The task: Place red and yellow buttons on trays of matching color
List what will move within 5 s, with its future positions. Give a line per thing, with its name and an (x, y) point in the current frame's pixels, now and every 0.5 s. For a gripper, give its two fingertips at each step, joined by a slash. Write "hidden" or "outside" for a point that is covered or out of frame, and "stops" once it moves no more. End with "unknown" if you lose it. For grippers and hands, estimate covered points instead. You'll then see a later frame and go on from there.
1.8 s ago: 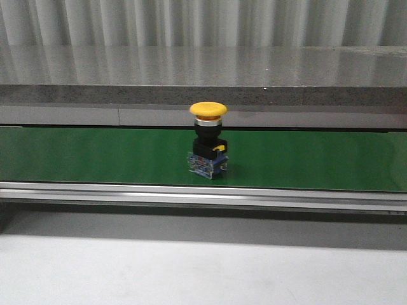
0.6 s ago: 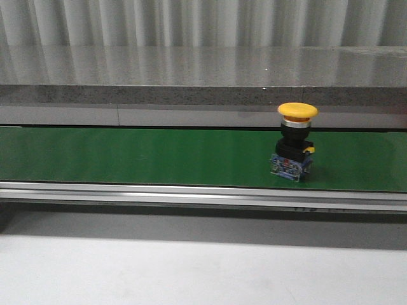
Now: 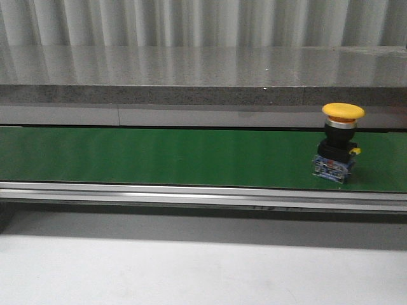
yellow push button: (338, 143) (375, 144) hidden hidden hidden hidden hidden hidden hidden hidden hidden
robot's right gripper: outside (371, 107)/outside (392, 86)/outside outside outside outside outside outside outside outside outside

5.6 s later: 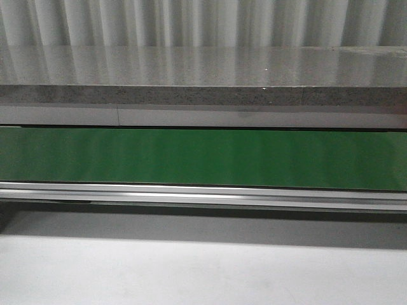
red push button: hidden hidden hidden hidden hidden hidden hidden hidden (1, 137) (14, 127) (38, 125)

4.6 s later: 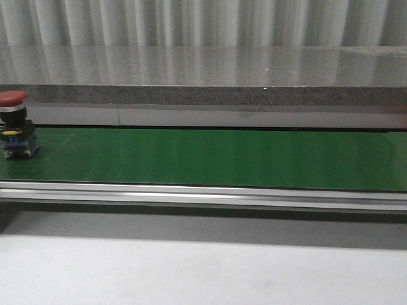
red push button: (17, 125) (44, 125) (71, 126) (102, 126) (133, 127) (164, 127) (195, 128) (226, 128) (259, 129) (292, 129) (324, 130)
yellow push button: hidden hidden hidden hidden hidden hidden hidden hidden hidden (13, 135) (37, 134)

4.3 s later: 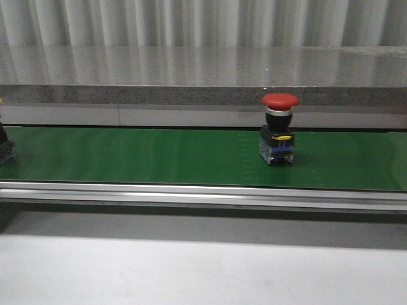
red push button: (279, 129) (311, 129) (344, 130) (370, 130) hidden hidden hidden hidden hidden hidden hidden
yellow push button: (3, 135) (27, 134) (52, 133) (78, 132) (109, 133) (141, 133) (175, 134) (208, 134) (242, 135) (276, 136) (311, 136)
robot's right gripper: outside outside outside (361, 100)/outside (376, 114)/(402, 116) outside outside outside outside outside outside

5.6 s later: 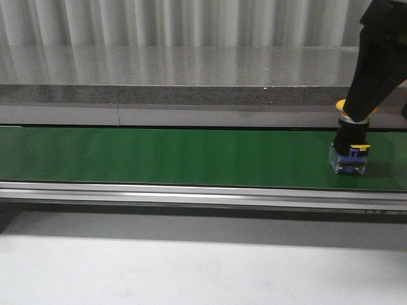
yellow push button: (352, 137) (376, 120) hidden hidden hidden hidden hidden hidden hidden hidden hidden
robot's right gripper: (362, 109)/outside (354, 119)/(379, 119) outside outside outside outside outside outside outside outside outside

